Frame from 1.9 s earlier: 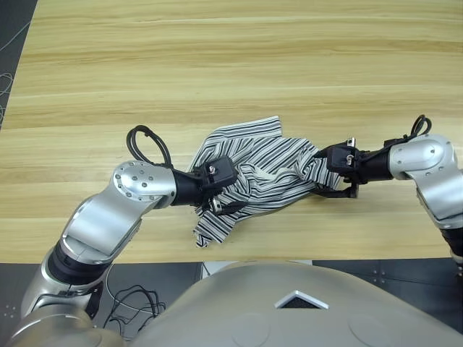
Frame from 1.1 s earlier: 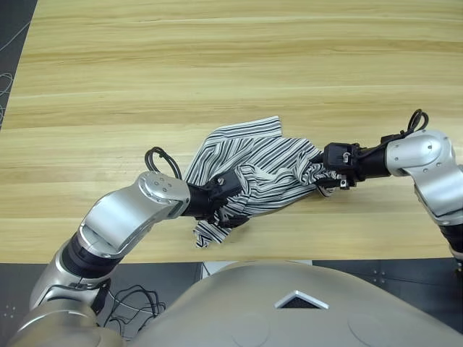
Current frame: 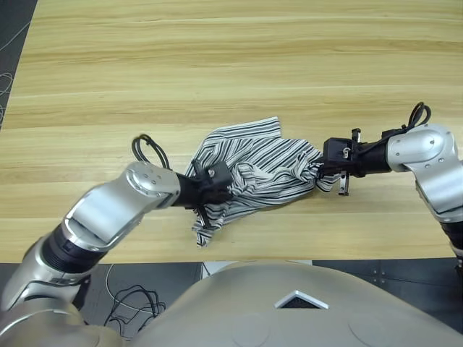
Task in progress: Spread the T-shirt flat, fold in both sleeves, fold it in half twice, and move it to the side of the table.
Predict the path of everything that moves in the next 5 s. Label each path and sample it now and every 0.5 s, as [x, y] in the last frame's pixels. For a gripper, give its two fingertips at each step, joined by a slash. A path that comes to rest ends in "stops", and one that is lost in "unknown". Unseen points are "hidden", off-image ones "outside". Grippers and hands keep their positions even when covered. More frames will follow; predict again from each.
black-and-white striped T-shirt: [255, 171] [249, 163] [242, 155] [221, 65] [218, 27] [229, 70] [225, 110] [228, 131] [234, 132] [236, 129] [234, 124]
left gripper: [231, 193]/[234, 197] [199, 172]/[200, 176] [166, 151]/[166, 155] outside outside [179, 84]/[180, 88] [172, 136]/[172, 145] [178, 155]/[179, 180] [183, 104]/[191, 141] [196, 86]/[202, 119] [193, 83]/[199, 116]
right gripper: [315, 164]/[317, 170] [331, 147]/[331, 153] [346, 131]/[345, 137] outside outside [304, 54]/[303, 59] [315, 123]/[312, 131] [324, 153]/[320, 172] [338, 138]/[337, 170] [307, 103]/[304, 139] [288, 123]/[280, 150]

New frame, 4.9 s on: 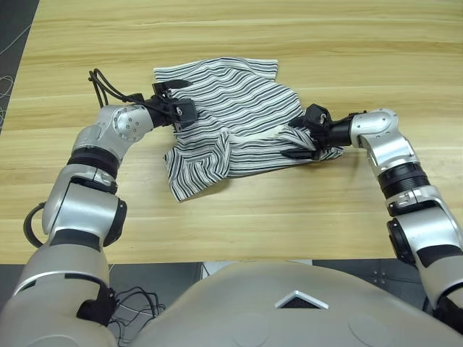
black-and-white striped T-shirt: [234, 125] [234, 122] [234, 123] [240, 129] [240, 132] [238, 131] [238, 131] [238, 132] [237, 139] [230, 150] [220, 157]
left gripper: [193, 83]/[199, 116] [191, 84]/[198, 116] [190, 84]/[196, 116] [188, 86]/[195, 117] [185, 87]/[191, 119] [190, 101]/[193, 132] [207, 135]/[204, 165] [212, 160]/[206, 189] [190, 175]/[183, 202] [164, 186]/[155, 214] [153, 190]/[146, 218]
right gripper: [288, 124]/[280, 153] [287, 123]/[279, 140] [295, 140]/[291, 148] [309, 175]/[306, 181] [313, 183]/[314, 194] [300, 162]/[303, 178] [275, 125]/[273, 140] [261, 102]/[256, 116] [266, 98]/[260, 111] [271, 90]/[266, 104] [272, 84]/[268, 99]

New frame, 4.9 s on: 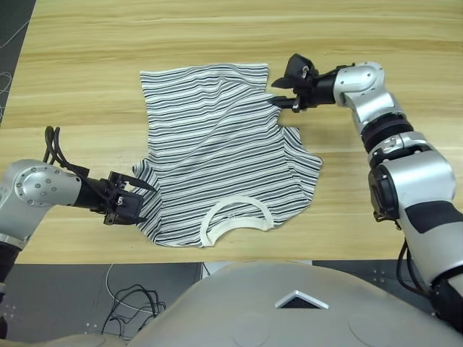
left gripper: [157, 191]/[148, 219] [139, 185]/[141, 213] [123, 190]/[131, 216] [120, 195]/[128, 215] [124, 194]/[129, 208] [126, 192]/[130, 203] [129, 191]/[130, 197] [152, 188]/[154, 193] [184, 181]/[186, 190] [186, 162]/[187, 181] [131, 63]/[147, 80]
right gripper: [271, 85]/[267, 100] [278, 78]/[273, 93] [282, 75]/[275, 91] [282, 78]/[275, 94] [281, 80]/[275, 96] [279, 82]/[274, 98] [278, 84]/[274, 100] [275, 86]/[271, 102] [274, 85]/[269, 100] [285, 67]/[279, 82] [305, 118]/[298, 134]

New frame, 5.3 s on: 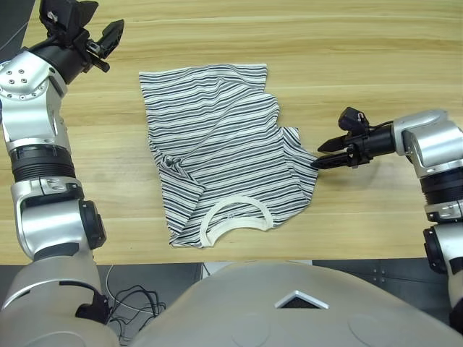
black-and-white striped T-shirt: [224, 155] [224, 155] [222, 154] [220, 154] [218, 154] stops
left gripper: [98, 3]/[123, 20] [101, 5]/[126, 22] [105, 8]/[130, 25] [109, 10]/[133, 28] [114, 13]/[137, 31] [116, 17]/[140, 35] [120, 15]/[142, 32] [123, 12]/[145, 31] [124, 9]/[146, 28] [127, 8]/[149, 28] [173, 121]/[178, 146]
right gripper: [317, 150]/[310, 165] [315, 157]/[310, 168] [299, 161]/[294, 170] [283, 165]/[278, 173] [266, 168]/[263, 176] [252, 176]/[253, 183] [249, 132]/[249, 142] [324, 117]/[323, 127] [289, 132]/[287, 143] [268, 138]/[267, 148] [308, 150]/[309, 166]

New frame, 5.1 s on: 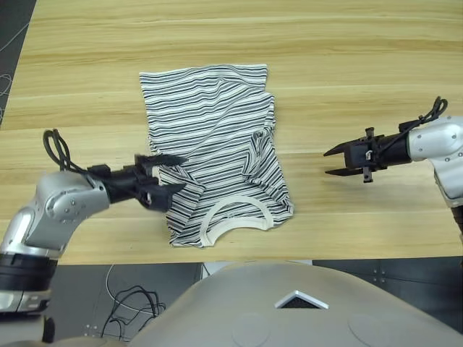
black-and-white striped T-shirt: [214, 155] [211, 157] [210, 158] [210, 158] [210, 158] [209, 158] [209, 158] [212, 158] [217, 159] [222, 159] [225, 152]
left gripper: [188, 159]/[187, 184] [180, 140]/[175, 170] [176, 160]/[170, 190] [172, 189]/[165, 218] [169, 213]/[163, 240] [170, 221]/[166, 239] [171, 230]/[169, 238] [173, 228]/[171, 233] [175, 220]/[172, 226] [176, 212]/[173, 218] [172, 180]/[170, 186]
right gripper: [323, 155]/[325, 172] [302, 169]/[310, 188] [292, 181]/[302, 199] [285, 193]/[296, 209] [278, 203]/[289, 217] [274, 207]/[281, 218] [269, 212]/[274, 218] [273, 206]/[276, 212] [283, 195]/[284, 201] [292, 184]/[293, 189] [287, 143]/[286, 149]

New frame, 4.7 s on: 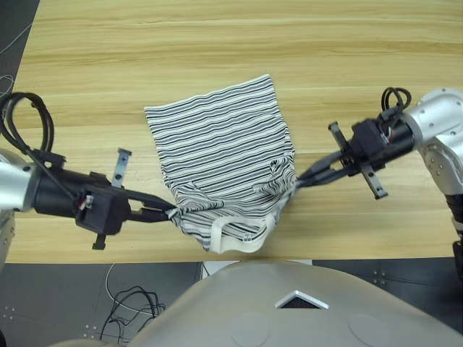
black-and-white striped T-shirt: [224, 159] [225, 148] [224, 136] [222, 134] [221, 133] [220, 142] [219, 153] [219, 165] [218, 167] [233, 156] [251, 143]
left gripper: [177, 209]/[174, 215] [168, 160]/[167, 166] [156, 115]/[157, 121] [155, 114]/[156, 119] [140, 104]/[148, 114] [160, 104]/[162, 115] [189, 107]/[182, 119] [219, 111]/[202, 124] outside outside outside
right gripper: [296, 179]/[296, 185] [281, 119]/[280, 126] [269, 71]/[266, 77] [271, 73]/[268, 79] [275, 67]/[269, 78] [271, 98]/[267, 111] [265, 139]/[265, 152] [259, 180]/[262, 193] [258, 154]/[260, 169] [265, 134]/[266, 148] [274, 119]/[273, 132]

